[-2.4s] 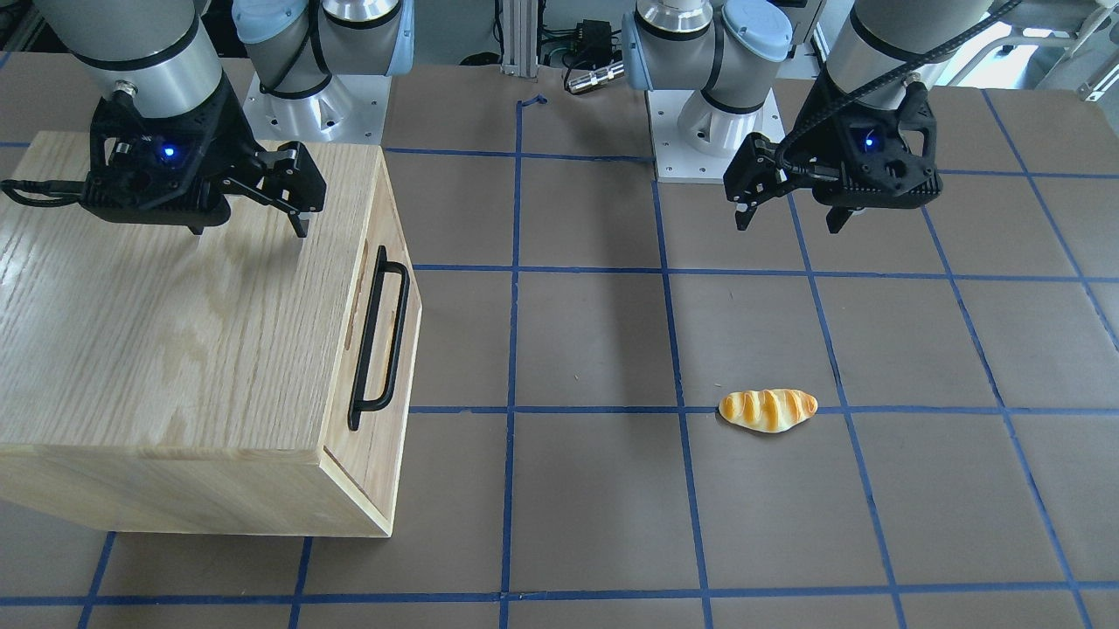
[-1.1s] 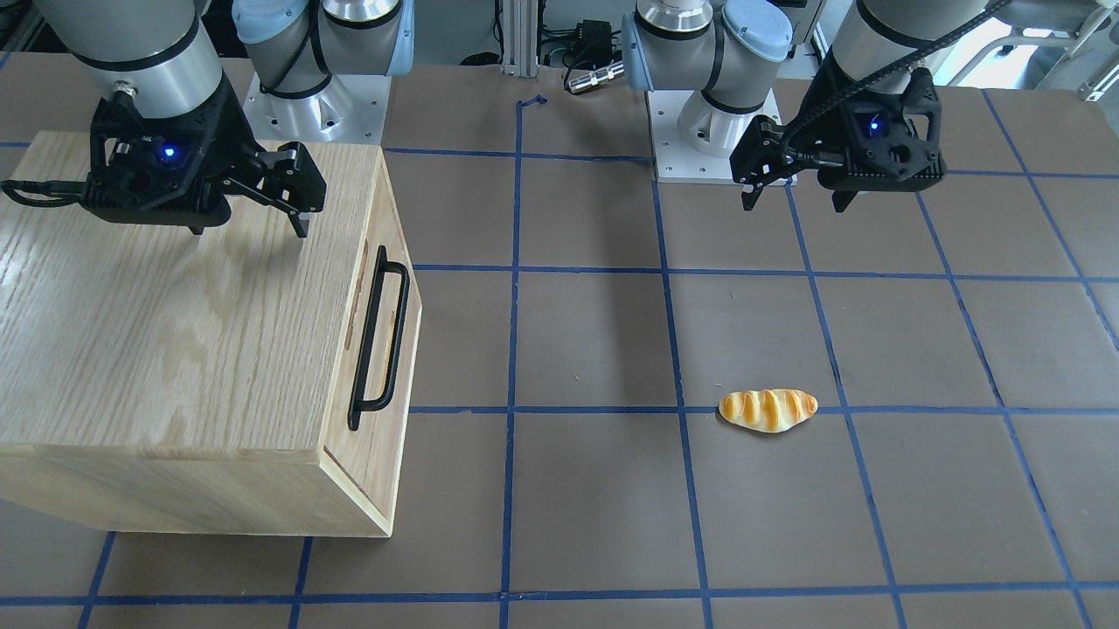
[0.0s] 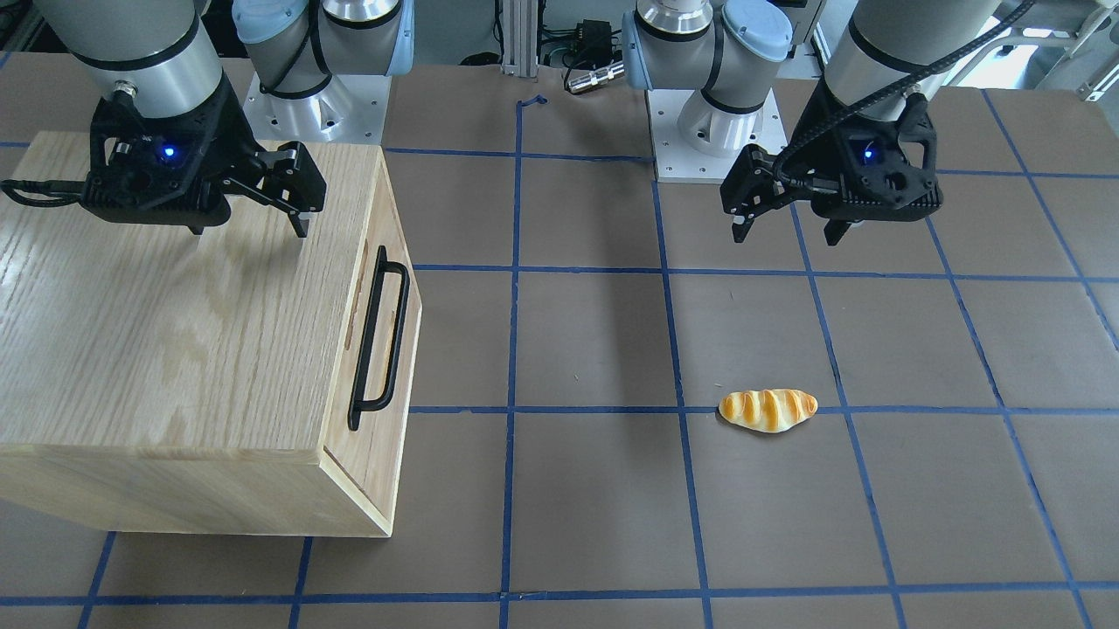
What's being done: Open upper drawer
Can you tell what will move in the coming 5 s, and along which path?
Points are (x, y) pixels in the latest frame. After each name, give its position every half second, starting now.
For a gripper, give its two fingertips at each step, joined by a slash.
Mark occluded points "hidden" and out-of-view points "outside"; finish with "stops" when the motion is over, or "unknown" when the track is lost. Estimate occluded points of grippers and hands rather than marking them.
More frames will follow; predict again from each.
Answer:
right gripper: (738, 241)/(831, 245) (620, 272)/(711, 278) (501, 302)/(591, 311) (435, 312)/(525, 324) (403, 318)/(493, 333) (397, 327)/(486, 342) (391, 335)/(479, 351) (393, 339)/(480, 355) (396, 342)/(483, 358) (400, 345)/(485, 361) (405, 345)/(491, 360)

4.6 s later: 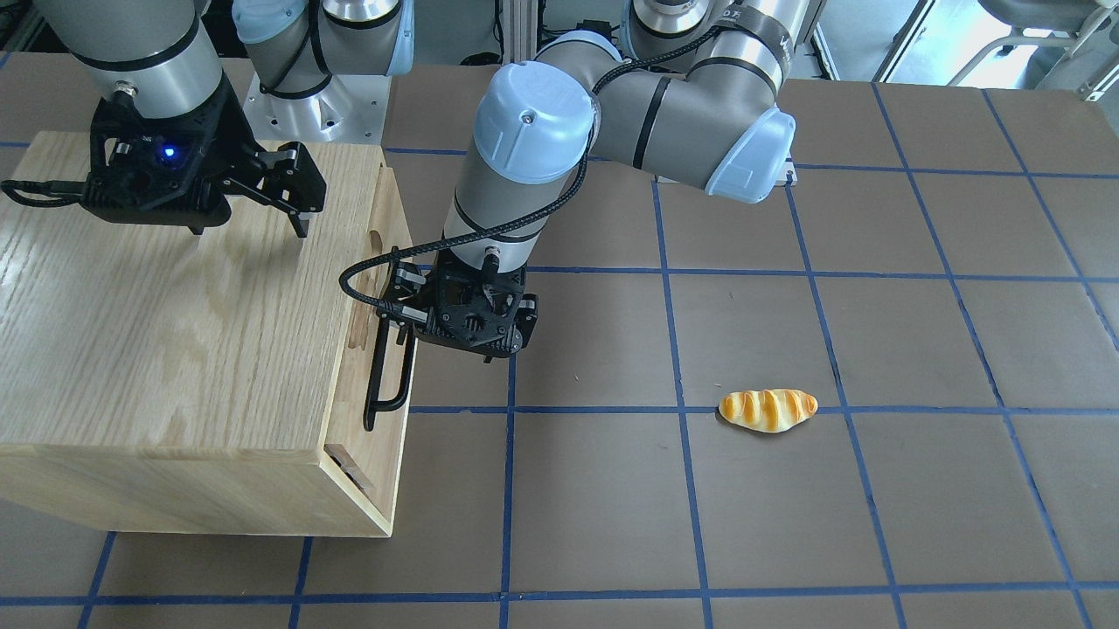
wooden drawer with black handle: (287, 321) (293, 321) (300, 322) (309, 322) (319, 323) (329, 323) (346, 324) (363, 325) stops
right gripper: (400, 346)/(486, 362) (407, 344)/(493, 360) (414, 343)/(499, 358) (423, 344)/(509, 359) (432, 345)/(519, 359) (443, 346)/(530, 360) (463, 349)/(550, 362) (483, 351)/(571, 363) (497, 352)/(586, 365) (510, 353)/(599, 367) (499, 355)/(588, 371)

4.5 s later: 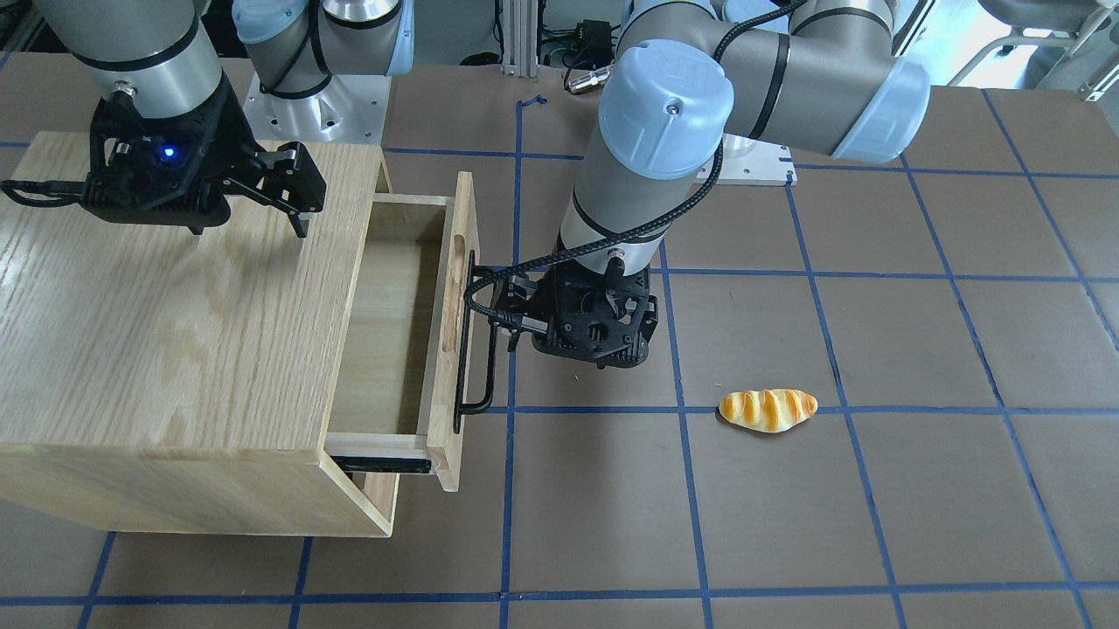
wooden drawer with black handle: (364, 325) (364, 325) (364, 325) (369, 326) (378, 326) (384, 327) (389, 327) (393, 327) (398, 327) stops
right gripper: (510, 353)/(600, 367) (500, 355)/(588, 370) (489, 357)/(577, 374) (488, 362)/(575, 379) (496, 368)/(580, 384) (502, 369)/(586, 385) (507, 367)/(591, 383) (512, 365)/(596, 381) (516, 365)/(601, 382) (519, 363)/(605, 380) (524, 356)/(610, 374)

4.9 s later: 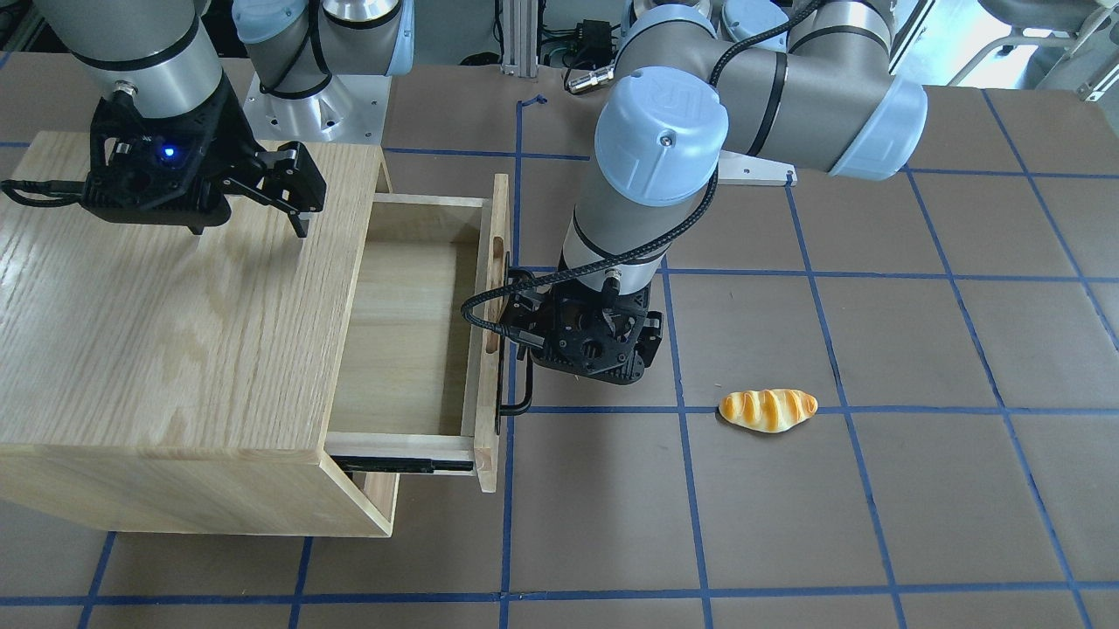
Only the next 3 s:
right gripper: (521, 360)/(607, 377) (534, 342)/(623, 361) (547, 325)/(638, 345) (561, 307)/(655, 328) (638, 278)/(732, 290) (715, 249)/(810, 252) (769, 229)/(864, 225)

